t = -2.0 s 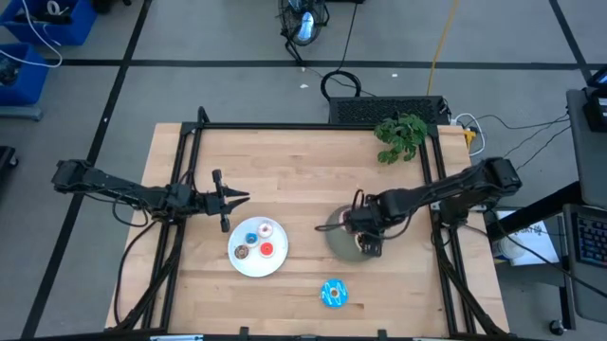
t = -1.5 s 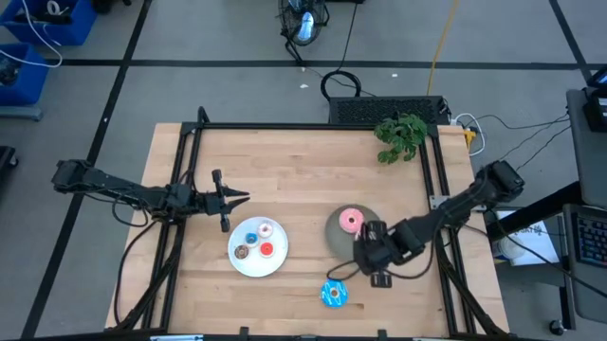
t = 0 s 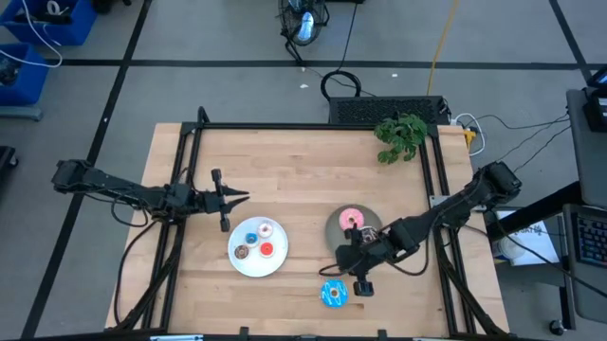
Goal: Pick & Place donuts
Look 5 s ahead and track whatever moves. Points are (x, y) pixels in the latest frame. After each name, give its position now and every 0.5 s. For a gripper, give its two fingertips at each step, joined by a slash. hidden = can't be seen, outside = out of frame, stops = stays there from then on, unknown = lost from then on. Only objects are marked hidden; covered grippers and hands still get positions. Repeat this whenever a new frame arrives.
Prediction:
large blue donut: (334, 293) (334, 293) (334, 293) (334, 293) (334, 293) (333, 292) (340, 284) (346, 277) (340, 261) (335, 233) (342, 231)
robot's right gripper: (338, 272)/(338, 272) (330, 297)/(329, 293) (327, 298)/(323, 282) (331, 293)/(327, 278) (331, 293)/(326, 279) (326, 291)/(326, 290) (337, 271)/(337, 270) (343, 270)/(343, 269) (340, 261)/(340, 260) (338, 214)/(339, 213) (340, 230)/(340, 229)

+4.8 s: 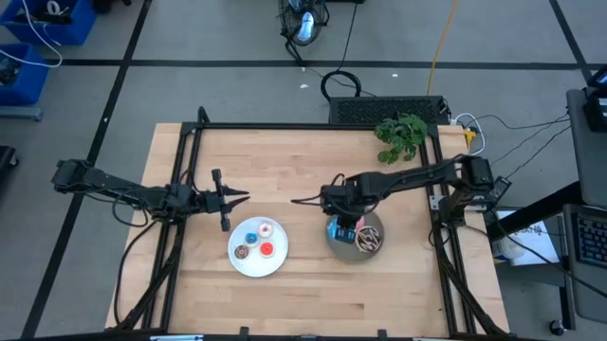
robot's left gripper: (251, 193)/(251, 197) (251, 193)/(251, 197) (251, 193)/(251, 197) (251, 193)/(251, 197) (247, 183)/(248, 187) (246, 182)/(246, 182) (243, 181)/(243, 181) (236, 192)/(236, 192) (235, 192)/(235, 192) (235, 193)/(235, 193) (236, 197)/(236, 197)
robot's right gripper: (339, 225)/(339, 224) (343, 232)/(343, 231) (344, 235)/(346, 226) (346, 226)/(349, 215) (359, 218)/(359, 212) (380, 210)/(380, 210) (390, 205)/(390, 205) (392, 207)/(392, 207) (392, 206)/(392, 205) (388, 195)/(388, 195) (383, 192)/(383, 192)

